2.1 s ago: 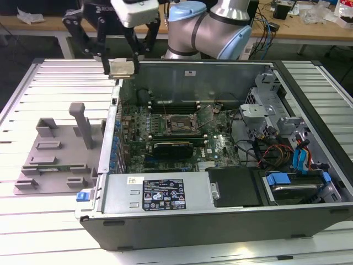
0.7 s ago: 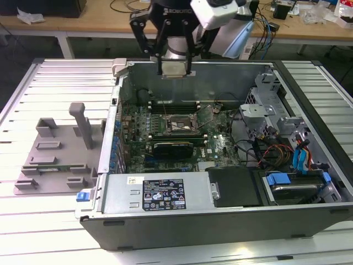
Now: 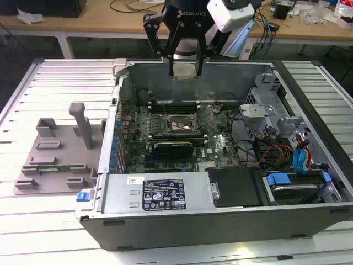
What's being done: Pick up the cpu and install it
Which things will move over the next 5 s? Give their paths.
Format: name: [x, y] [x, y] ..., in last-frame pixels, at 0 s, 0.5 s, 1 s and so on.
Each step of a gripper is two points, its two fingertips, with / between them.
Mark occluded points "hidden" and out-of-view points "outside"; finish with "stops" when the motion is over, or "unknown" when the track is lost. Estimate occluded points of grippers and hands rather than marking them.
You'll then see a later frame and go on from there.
silver square CPU: [185, 71] [185, 79] [186, 86] [186, 91] [186, 96] [186, 97] [186, 98] [186, 100] [186, 101] [185, 100] [185, 98]
gripper: [195, 78]/[172, 78] [196, 84]/[173, 85] [196, 90]/[174, 90] [196, 95]/[174, 96] [196, 99]/[175, 100] [196, 102]/[175, 102] [196, 102]/[176, 103] [195, 104]/[176, 104] [195, 104]/[175, 104] [194, 102]/[175, 102] [193, 100]/[175, 100]

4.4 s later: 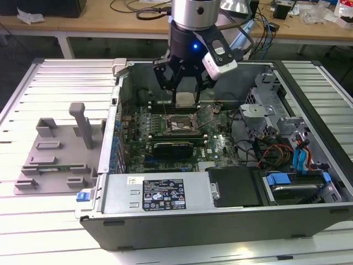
gripper: [194, 102]/[175, 103] [193, 100]/[175, 101] [193, 98]/[174, 98] [193, 97]/[174, 98] [193, 97]/[174, 98] [193, 97]/[174, 98] [193, 98]/[174, 97] [193, 99]/[175, 97] [193, 101]/[176, 96] stops

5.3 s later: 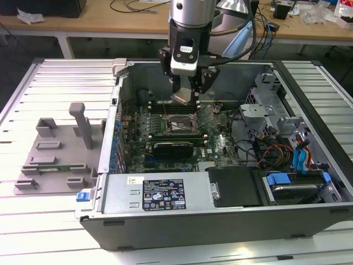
silver square CPU: [183, 96] [184, 96] [184, 97] [184, 97] [184, 99] [184, 100] [184, 101] [184, 103] [184, 106] [184, 108] [184, 110]
gripper: [192, 103]/[178, 94] [191, 104]/[179, 94] [190, 105]/[180, 94] [189, 106]/[181, 94] [188, 107]/[182, 95] [187, 108]/[183, 95] [188, 109]/[184, 96] [187, 112]/[184, 100] [187, 116]/[184, 103] [187, 118]/[184, 106] [186, 119]/[183, 107]

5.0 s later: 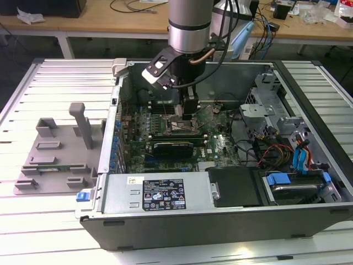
silver square CPU: [184, 110] [184, 112] [183, 114] [183, 115] [182, 116] [182, 116] [182, 117] [181, 118] [181, 119] stops
gripper: [186, 119]/[183, 107] [186, 120]/[183, 108] [185, 123]/[183, 111] [185, 123]/[182, 111] [184, 124]/[181, 112] [183, 125]/[181, 113] [182, 125]/[180, 114] [182, 127]/[180, 115] [182, 128]/[180, 117] stops

